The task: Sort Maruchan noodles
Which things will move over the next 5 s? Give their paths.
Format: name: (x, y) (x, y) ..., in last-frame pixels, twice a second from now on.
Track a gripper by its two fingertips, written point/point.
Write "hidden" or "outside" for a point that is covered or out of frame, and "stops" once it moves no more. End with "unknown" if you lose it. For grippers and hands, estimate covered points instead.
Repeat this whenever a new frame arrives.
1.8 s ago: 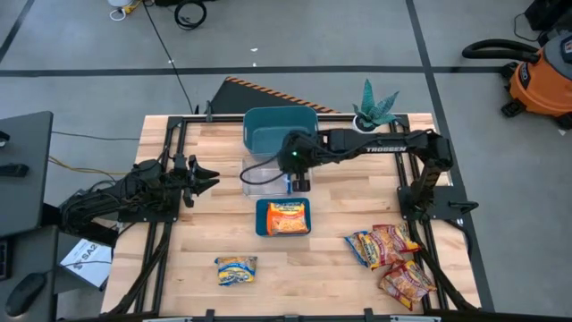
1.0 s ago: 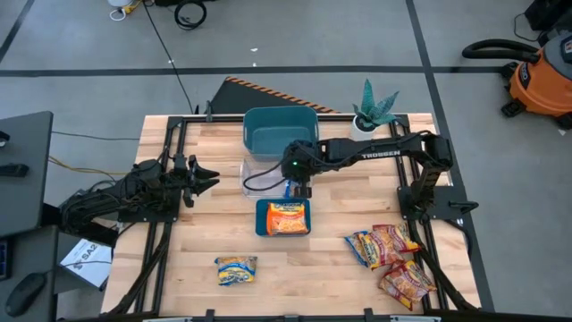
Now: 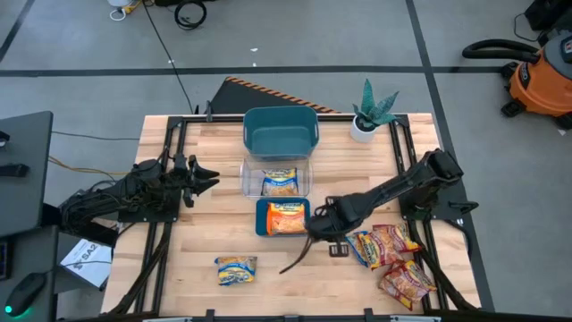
blue noodle packet: (363, 249) (363, 249) (363, 249) hidden hidden hidden (296, 178) stops
red noodle packet: (380, 249) (380, 249) (380, 249) (363, 248) (350, 248) stops
robot's right gripper: (332, 234)/(331, 227) (345, 244)/(345, 234) (347, 242)/(347, 241) (331, 228)/(331, 228) (318, 200)/(318, 200) (295, 165)/(295, 165) (293, 176)/(293, 176) (277, 177)/(276, 169) (271, 237)/(267, 225) (276, 247)/(274, 235) (277, 223)/(277, 211)

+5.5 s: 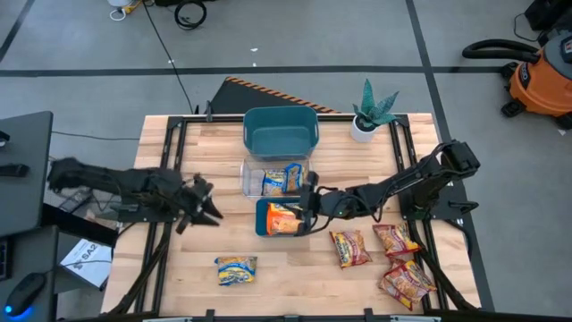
blue noodle packet: (236, 270) (236, 270) (236, 270) (240, 256) (247, 233) (254, 210) (265, 181) (266, 177) (263, 180) stops
robot's left gripper: (223, 219)/(220, 225) (225, 254)/(223, 262) (234, 278)/(232, 287) (235, 274)/(233, 282) (232, 278)/(232, 278) (245, 218)/(245, 218) (261, 181)/(261, 181) (262, 166)/(262, 166) (268, 182)/(266, 190) (290, 170)/(289, 179) (282, 168)/(282, 176)
robot's right gripper: (280, 203)/(283, 192) (287, 193)/(292, 183) (286, 196)/(291, 185) (286, 197)/(290, 187) (286, 204)/(290, 193) (289, 207)/(294, 198) (297, 205)/(303, 196) (298, 205)/(304, 196) (298, 205)/(304, 196) (300, 205)/(306, 196) (304, 204)/(310, 196)

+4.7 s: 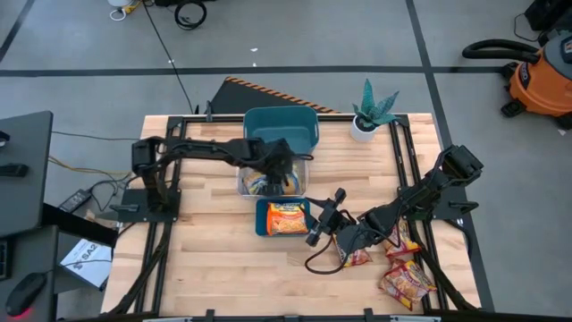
robot's left gripper: (285, 172)/(284, 180) (281, 165)/(281, 174) (257, 186)/(256, 194) (251, 192)/(250, 201) (251, 192)/(250, 201) (249, 193)/(249, 202) (249, 192)/(249, 201) (250, 191)/(249, 200) (250, 187)/(250, 196) stops
robot's right gripper: (300, 206)/(306, 197) (307, 201)/(313, 193) (294, 207)/(298, 197) (327, 227)/(329, 219) (373, 233)/(377, 226) (388, 249)/(394, 242) (390, 257)/(396, 250) (387, 272)/(390, 264) (386, 261)/(389, 253) (396, 257)/(395, 249) (395, 245)/(395, 245)

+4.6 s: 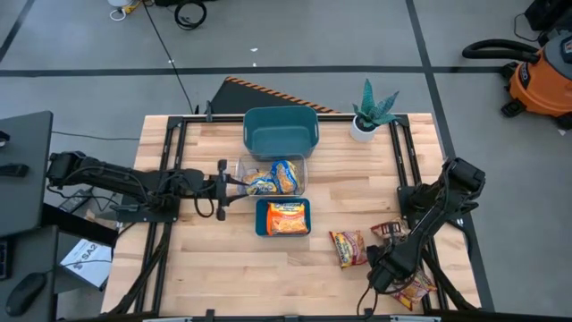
red noodle packet: (392, 234) hidden hidden hidden (299, 122) (299, 131) (282, 143) stops
robot's left gripper: (250, 186)/(250, 195) (250, 186)/(250, 195) (249, 181)/(249, 191) (237, 175)/(237, 185) (234, 176)/(235, 185) (234, 177)/(235, 186) stops
robot's right gripper: (398, 255)/(396, 247) (392, 241)/(392, 241) (357, 203)/(357, 202) (332, 144)/(332, 144) (302, 104)/(302, 104) (296, 120)/(296, 118) (292, 130)/(294, 121) (317, 203)/(317, 195) (323, 234)/(327, 223) (332, 239)/(336, 227) (338, 238)/(339, 236)

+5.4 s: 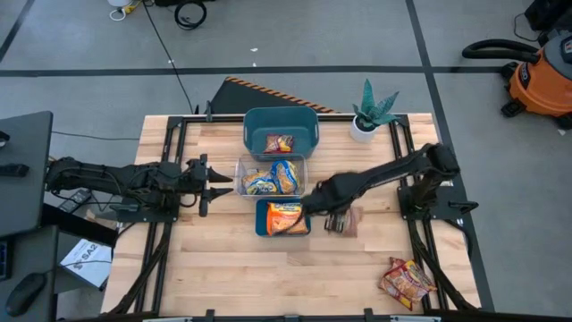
red noodle packet: (345, 220) hidden (290, 132) (299, 138) stops
red noodle packet: (401, 284) (401, 284) (401, 284) (401, 284) (401, 284) (401, 284) (401, 283) (400, 283) (399, 281) (398, 280) (392, 275)
robot's right gripper: (338, 207)/(338, 205) (318, 127)/(318, 126) (289, 119)/(289, 118) (290, 126)/(291, 118) (309, 173)/(311, 164) (360, 250)/(365, 242) (375, 287)/(380, 278) (388, 279)/(391, 270) (383, 279)/(384, 272) (385, 281)/(385, 275) (380, 272)/(380, 272)

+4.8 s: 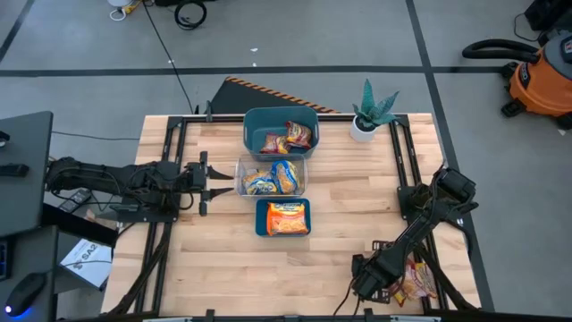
red noodle packet: (417, 280) (406, 279) (394, 278) (382, 277) stops
red noodle packet: (398, 280) (384, 268) (370, 257) (357, 245) (357, 245) (360, 247) hidden hidden (304, 134) stops
robot's right gripper: (382, 277)/(382, 276) (354, 248)/(354, 248) (334, 185)/(334, 185) (340, 223)/(342, 216) (343, 235)/(347, 224) (349, 233)/(349, 232) (333, 184)/(333, 183) (311, 113)/(311, 113) (296, 124)/(296, 123) (295, 131)/(298, 118) (329, 214)/(332, 201)

